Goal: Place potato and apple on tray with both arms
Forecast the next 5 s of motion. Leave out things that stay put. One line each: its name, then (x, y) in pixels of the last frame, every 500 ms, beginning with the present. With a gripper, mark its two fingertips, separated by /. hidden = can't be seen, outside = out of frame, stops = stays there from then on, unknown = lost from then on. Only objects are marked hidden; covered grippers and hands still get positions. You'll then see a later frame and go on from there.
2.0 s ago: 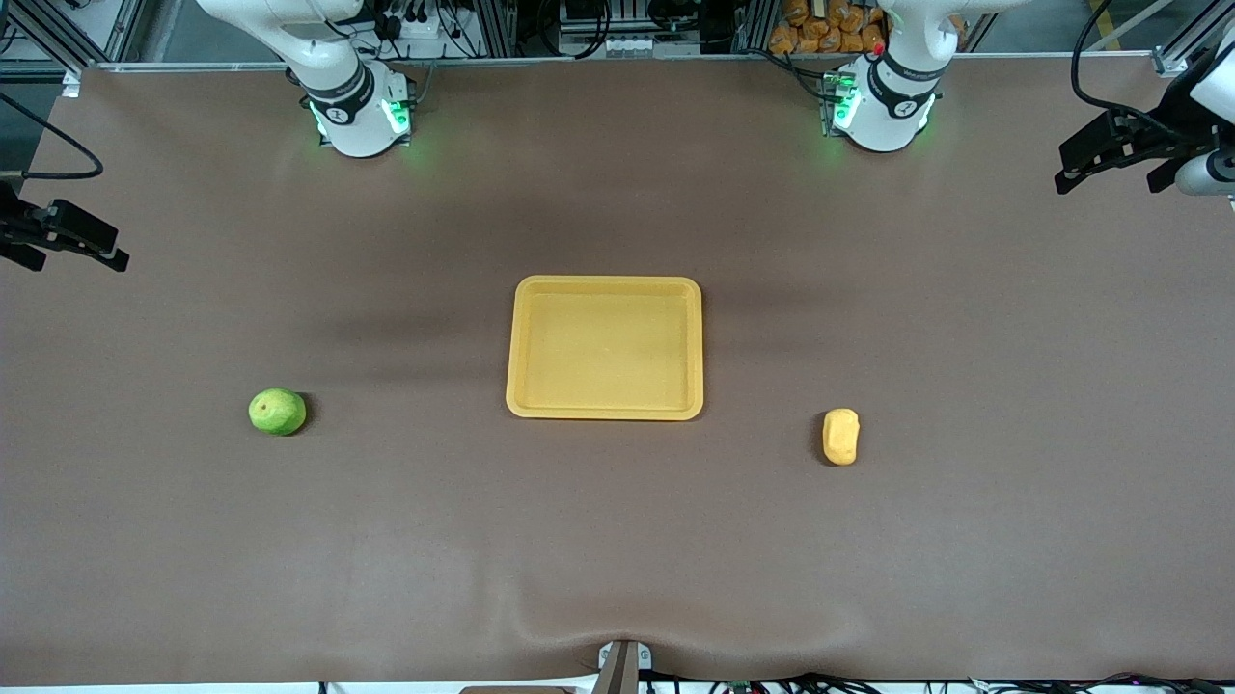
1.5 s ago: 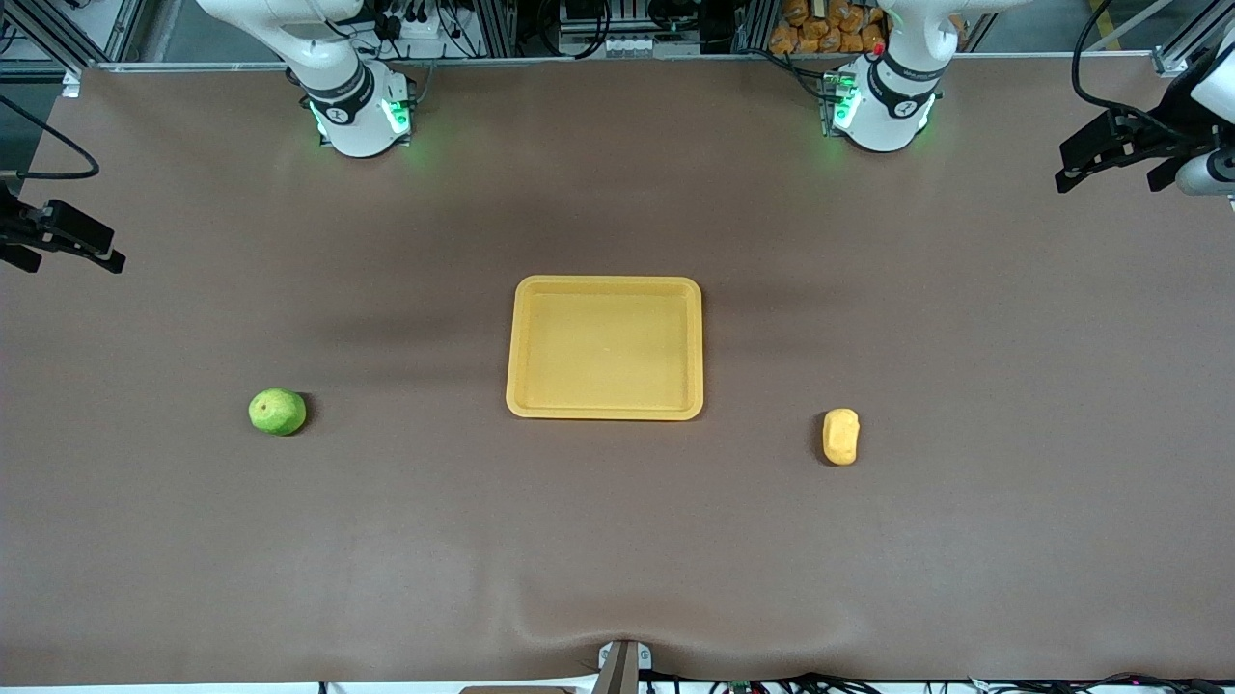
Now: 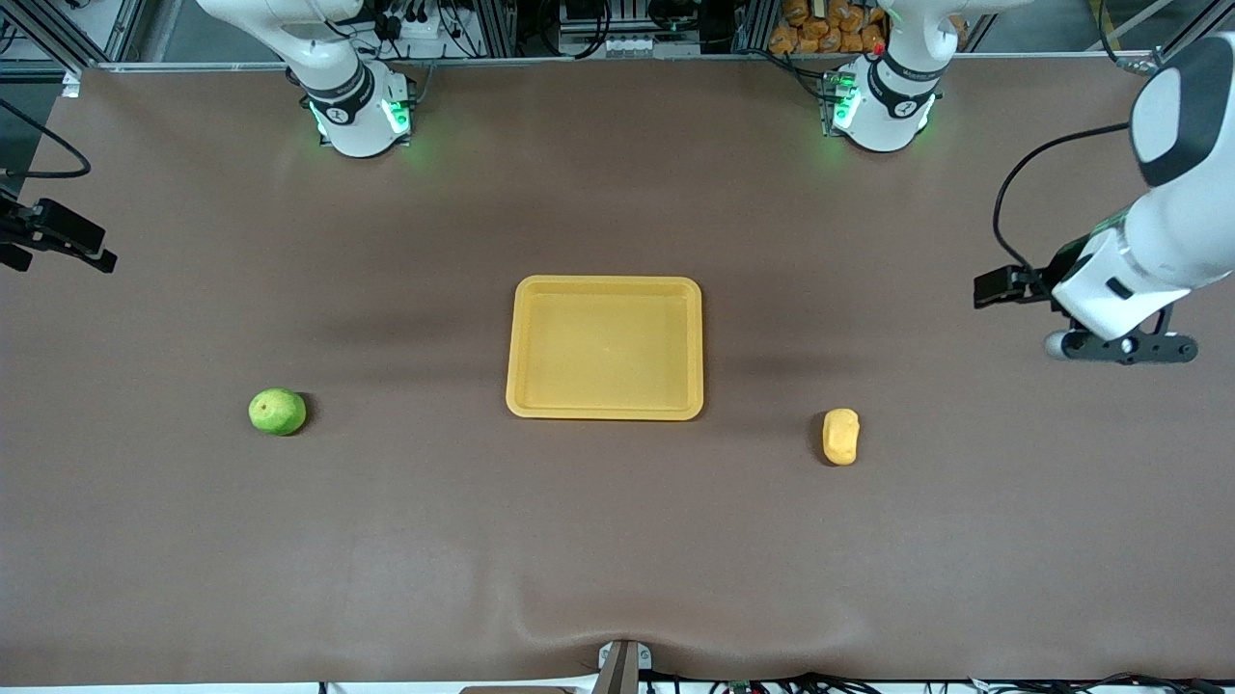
yellow potato: (839, 436) (839, 436) (839, 436) (839, 436) (839, 436) (839, 436) (839, 436) (839, 436) (835, 438) (812, 429) (756, 398)
robot's left gripper: (983, 309)/(1056, 310) (949, 347)/(1017, 350) (904, 386)/(966, 388) (876, 398)/(937, 396) (860, 412)/(916, 410) (844, 425)/(898, 424) (823, 436)/(870, 437) (822, 439)/(864, 441) (826, 443)/(854, 443) (806, 442)/(834, 444) (762, 424)/(792, 429)
robot's right gripper: (31, 264)/(110, 266) (31, 264)/(110, 266) (31, 264)/(110, 266) (52, 283)/(129, 285) (135, 337)/(205, 335) (195, 376)/(259, 372) (204, 408)/(261, 399) (224, 410)/(270, 377) (240, 420)/(276, 377) (261, 427)/(290, 382) (270, 430)/(293, 389)

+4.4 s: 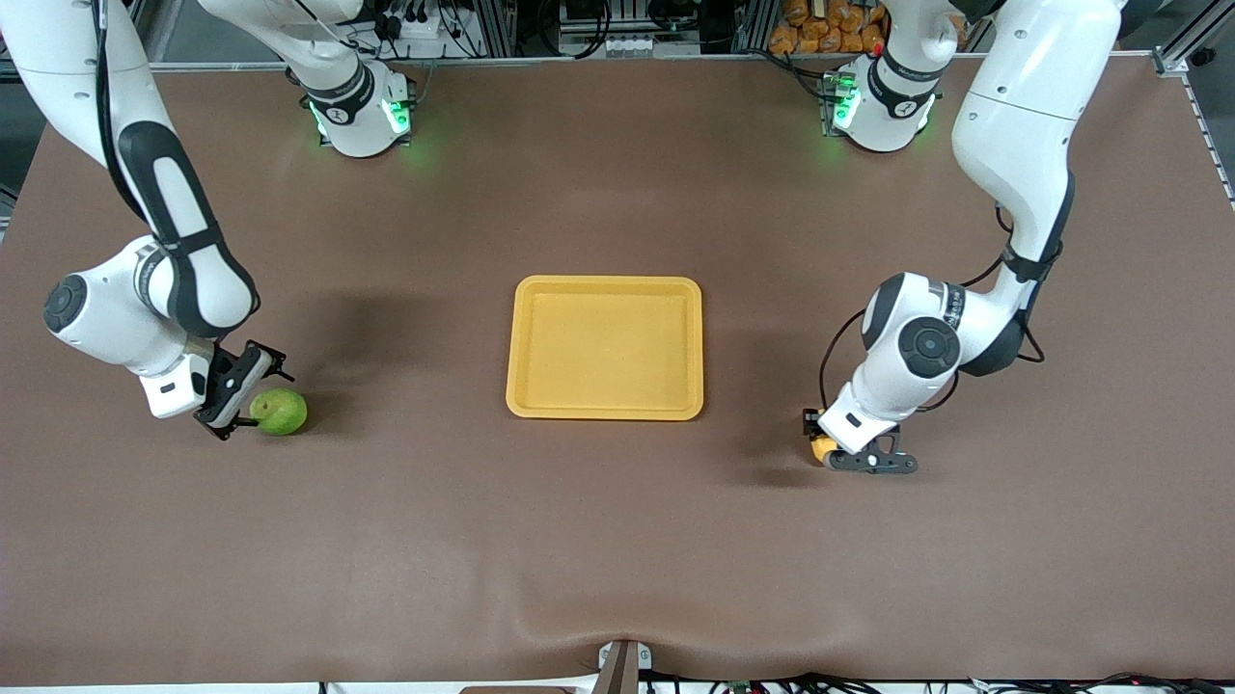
green apple: (280, 411) (278, 416) (275, 421) (291, 418) (365, 402) (439, 377) (499, 343) (528, 331) (538, 335) (545, 335) (550, 333)
yellow potato: (828, 438) (772, 407) (717, 376) (668, 351) stops
robot's left gripper: (818, 442)/(846, 443) (777, 436)/(806, 440) (700, 389)/(728, 395) (646, 359)/(674, 365) (653, 360)/(681, 362) (661, 362)/(688, 363) (661, 361)/(694, 362) (672, 372)/(726, 371) (770, 371)/(836, 363) (897, 350)/(972, 339) (1008, 299)/(1090, 289)
robot's right gripper: (256, 424)/(287, 380) (268, 430)/(294, 386) (264, 440)/(286, 399) (282, 439)/(304, 397) (354, 427)/(381, 388) (411, 394)/(448, 367) (498, 333)/(538, 327) (506, 335)/(548, 325) (519, 343)/(560, 336) (524, 342)/(565, 336) (527, 338)/(570, 333)

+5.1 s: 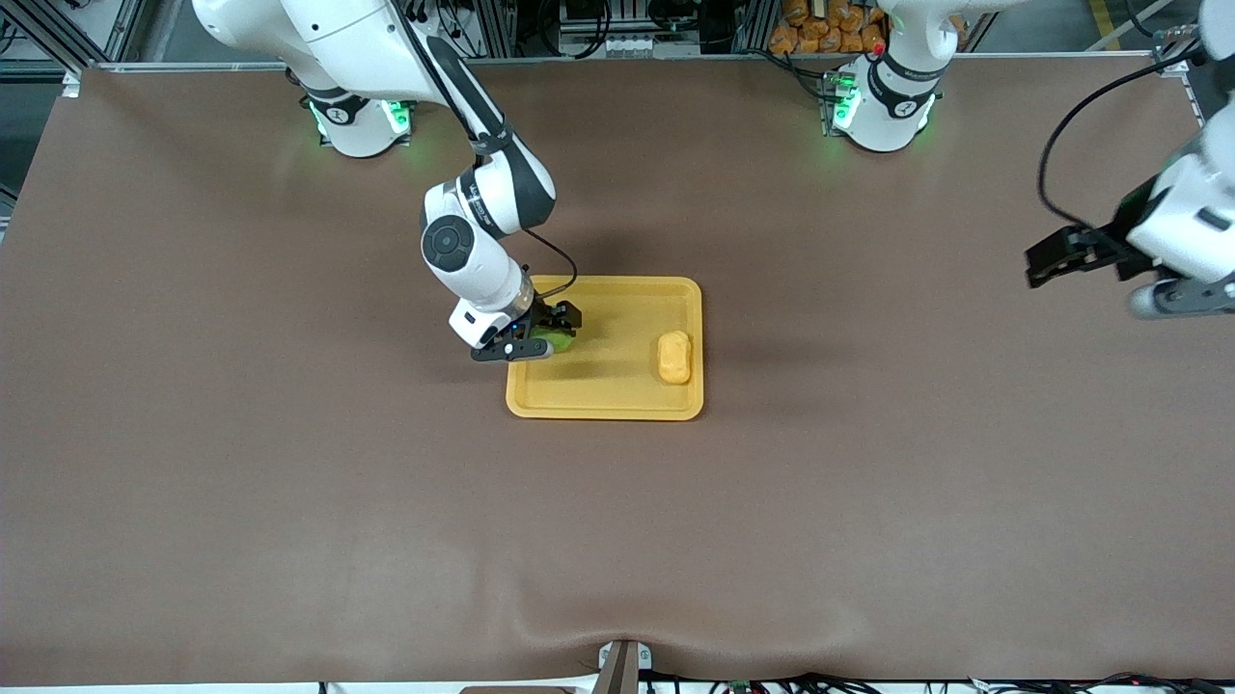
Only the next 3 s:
robot's left gripper: (1040, 286)/(1125, 277) (1080, 251)/(1169, 243) (1060, 213)/(1152, 207) (1069, 195)/(1158, 188) (1062, 195)/(1151, 186) (1067, 188)/(1155, 178) (1068, 185)/(1157, 175)
robot's right gripper: (525, 337)/(571, 332) (526, 340)/(572, 335) (478, 352)/(527, 352) (349, 345)/(398, 351) (202, 304)/(259, 309) (87, 252)/(157, 251) (76, 220)/(151, 221)

